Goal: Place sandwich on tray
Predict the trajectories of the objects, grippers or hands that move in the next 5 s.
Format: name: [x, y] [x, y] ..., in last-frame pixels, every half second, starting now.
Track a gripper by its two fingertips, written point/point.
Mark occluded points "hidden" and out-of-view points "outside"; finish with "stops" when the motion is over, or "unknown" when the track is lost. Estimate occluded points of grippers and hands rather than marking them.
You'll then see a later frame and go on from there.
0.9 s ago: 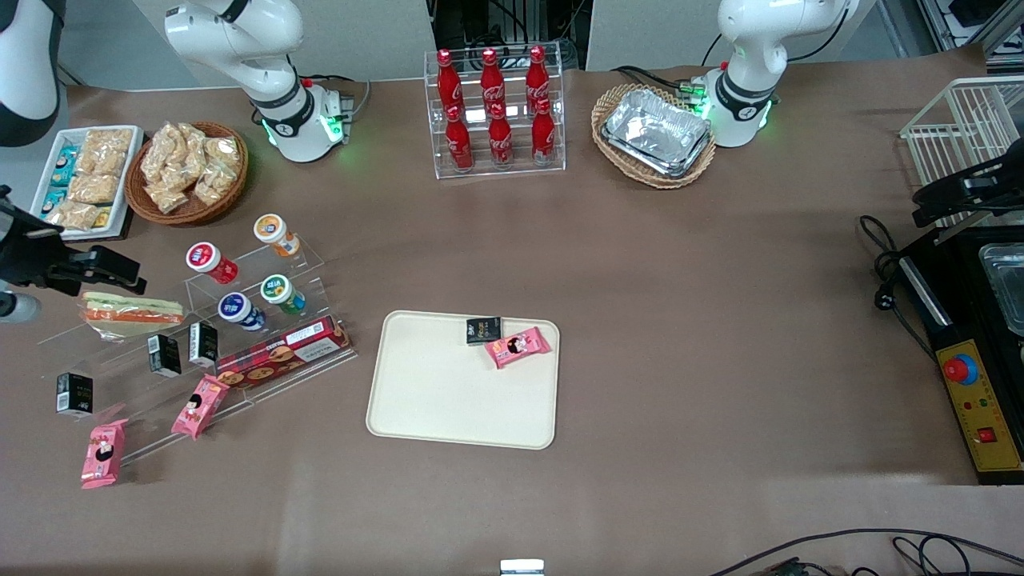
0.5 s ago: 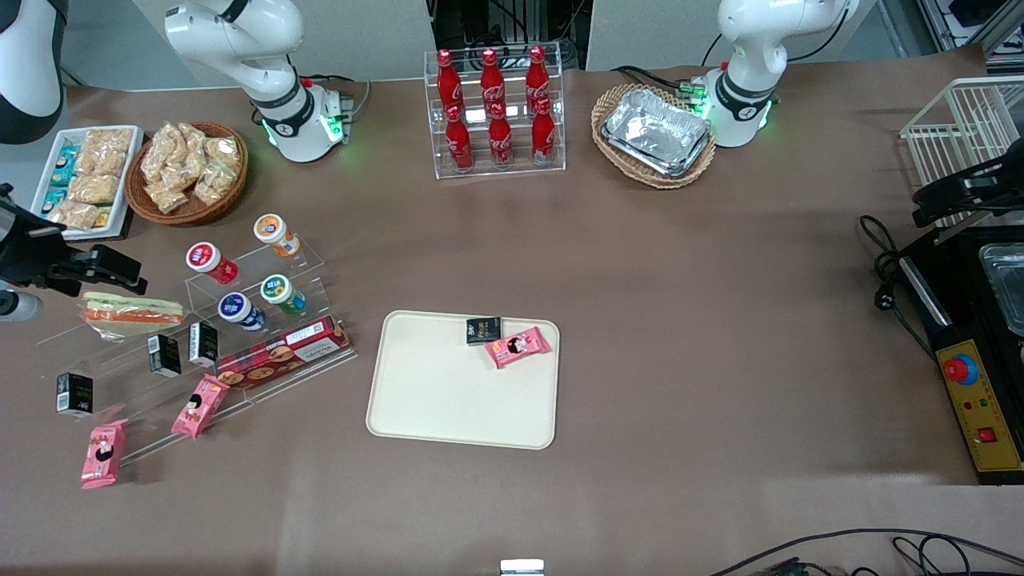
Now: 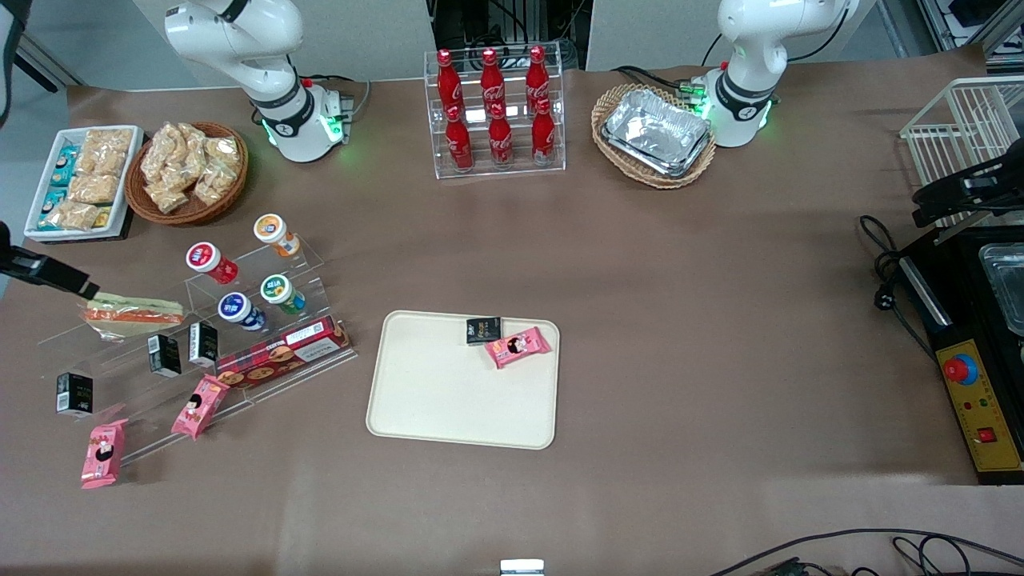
wrapped sandwich: [133, 312] [133, 312] [133, 312] [133, 312] [133, 312] [133, 312] [133, 312] [133, 312] [141, 317] [158, 327] [176, 337]
gripper: [43, 277]/[95, 293] [9, 256]/[34, 297] outside [18, 283]/[21, 329] [61, 289]/[65, 332] [85, 295]/[88, 336] [98, 296]/[102, 337] [110, 302]/[114, 335] [110, 314]/[113, 328] [68, 318]/[70, 327] [153, 339]/[154, 348]

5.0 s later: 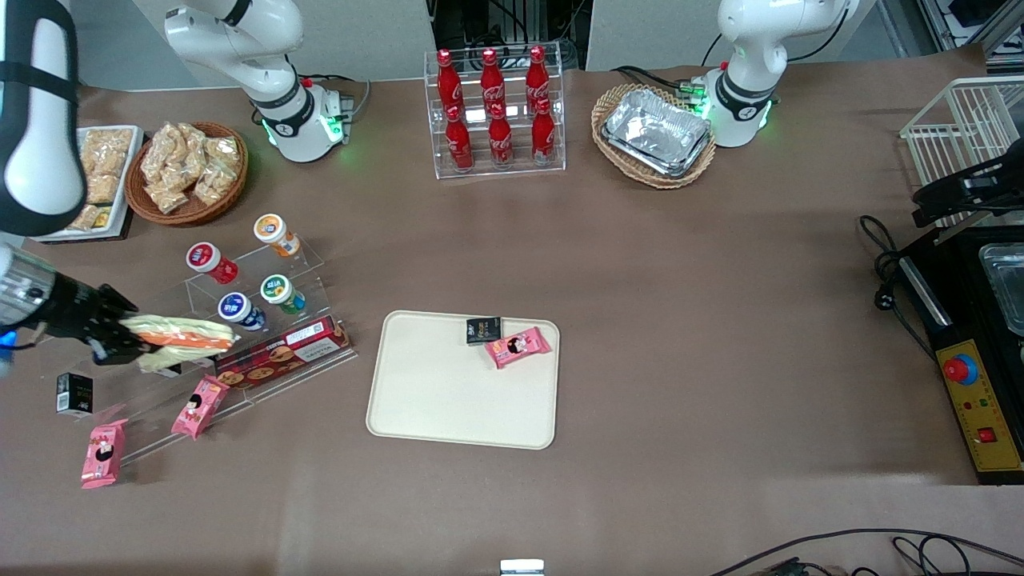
wrapped sandwich: [178, 338] [252, 357] [326, 376] [386, 384] [437, 384] [448, 386] [456, 388] stops
gripper: [159, 341]/[161, 350] [228, 355]/[230, 364] [314, 375]/[314, 384] [388, 377]/[388, 387] [423, 378]/[423, 387] [444, 379]/[445, 388] [437, 373]/[443, 407] [439, 367]/[448, 407] [425, 342]/[446, 384] [330, 318]/[373, 345] [186, 307]/[241, 321]

